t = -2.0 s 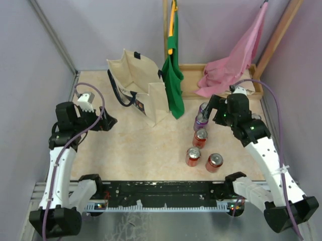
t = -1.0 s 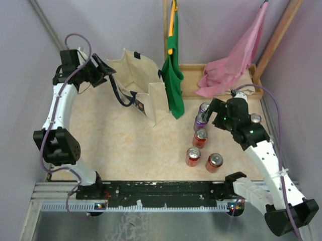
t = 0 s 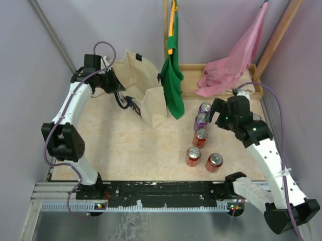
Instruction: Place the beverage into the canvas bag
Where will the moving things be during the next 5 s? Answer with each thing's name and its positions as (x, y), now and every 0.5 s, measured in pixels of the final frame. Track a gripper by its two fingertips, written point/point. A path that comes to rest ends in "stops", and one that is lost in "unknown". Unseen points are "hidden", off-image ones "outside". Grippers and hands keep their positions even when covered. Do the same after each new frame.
cream canvas bag: (142, 90) (138, 116) (138, 130) (138, 132) (141, 131) (149, 131) (148, 137) (149, 136) (149, 134) stops
robot's left gripper: (125, 89)/(125, 89) (122, 109)/(122, 109) (124, 125)/(124, 125) (125, 124)/(125, 124) (123, 124)/(123, 124) (112, 126)/(112, 126) (114, 132)/(114, 132) (117, 130)/(117, 130) (115, 128)/(126, 124) (117, 124)/(127, 120) (117, 123)/(128, 120)
robot's right gripper: (207, 115)/(225, 122) (189, 100)/(207, 101) (164, 110)/(181, 109) (152, 119)/(169, 117) (166, 122)/(167, 122) (189, 115)/(189, 115) (187, 126)/(187, 126) (187, 124)/(188, 124) (177, 110)/(196, 107) (218, 85)/(239, 90) (244, 109)/(263, 117)

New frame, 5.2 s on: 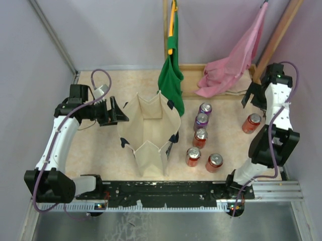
red soda can: (252, 124) (252, 124) (252, 124) (247, 118) (243, 112) (239, 106) (222, 102) (190, 100) (159, 104) (150, 109) (148, 114)
robot's left gripper: (118, 123)/(128, 119) (120, 123)/(129, 119) (120, 122)/(130, 119) (120, 122)/(130, 119) (120, 123)/(130, 119) (121, 123)/(130, 119) (121, 122)/(130, 118) (120, 120)/(130, 117) (121, 118)/(131, 115) (118, 108)/(128, 107) (121, 123)/(121, 123)
robot's right gripper: (246, 108)/(264, 116) (249, 113)/(266, 122) (245, 119)/(262, 128) (248, 120)/(260, 126) (246, 118)/(257, 124) (237, 102)/(249, 108) (227, 97)/(238, 105) (194, 92)/(204, 100) (151, 102)/(163, 105) (147, 105)/(159, 106) (143, 112)/(156, 110)

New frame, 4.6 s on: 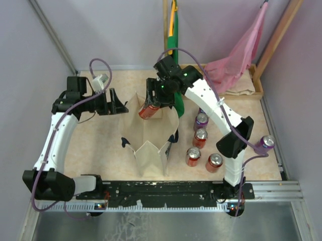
red soda can: (149, 109) (147, 115) (148, 116) (149, 118) (149, 119) (150, 122) (150, 124) (151, 126) (151, 125) (152, 124) (152, 122)
robot's left gripper: (118, 111)/(128, 110) (121, 123)/(121, 123) (124, 122)/(124, 122) (127, 120)/(127, 120) (128, 119)/(128, 119) (128, 119)/(128, 119) (129, 119)/(129, 119) stops
robot's right gripper: (146, 106)/(159, 107) (143, 113)/(155, 111) (143, 119)/(155, 114) (145, 120)/(156, 115) (145, 122)/(156, 116) (145, 122)/(156, 117) (149, 125)/(160, 119) (147, 131)/(157, 124) (146, 134)/(155, 127) (145, 127)/(155, 121) (147, 121)/(158, 115)

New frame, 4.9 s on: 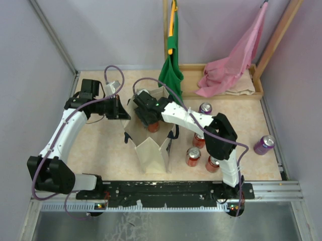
robot's left gripper: (131, 118)/(131, 118) (131, 118)/(131, 118) (132, 118)/(132, 118) (132, 118)/(133, 118) (132, 119)/(135, 119) (132, 119)/(135, 119) stops
robot's right gripper: (147, 123)/(157, 116) (146, 118)/(157, 113) (146, 117)/(156, 113) (145, 117)/(156, 112) (143, 117)/(157, 111) (144, 111)/(158, 105) (152, 89)/(170, 85) (234, 83)/(253, 91) (249, 112)/(265, 123) (258, 125)/(276, 135) (258, 133)/(278, 141)

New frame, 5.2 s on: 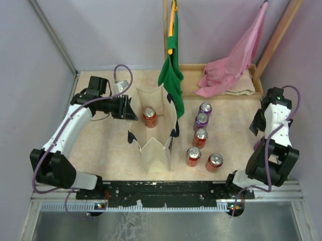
purple soda can: (264, 145) (264, 145) (264, 145) (264, 145) (264, 145) (261, 141) (257, 136) (250, 127) (238, 108) (222, 93) (185, 89)
robot's right gripper: (258, 136)/(279, 143) (259, 137)/(279, 144) (258, 140)/(277, 149) (258, 140)/(276, 150) (260, 142)/(273, 150) (261, 142)/(272, 150) (254, 139)/(265, 148) (251, 121)/(261, 130) (239, 104)/(248, 114) (224, 90)/(232, 100) (185, 84)/(196, 92)

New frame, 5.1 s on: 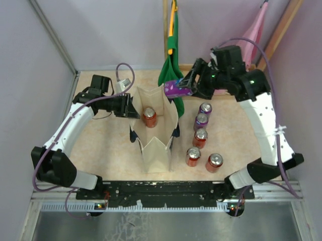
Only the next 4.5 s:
purple soda can: (179, 88) (159, 97) (158, 106) (160, 114) (161, 117) (162, 122) (162, 120) (160, 119) (152, 121) (152, 125)
robot's right gripper: (179, 86)/(190, 93) (152, 93)/(165, 95) (154, 102)/(168, 102) (157, 115)/(170, 113) (156, 113)/(169, 111) (159, 122)/(172, 119) (158, 120)/(170, 117) (158, 120)/(170, 116) (151, 122)/(162, 116) (152, 125)/(162, 118)

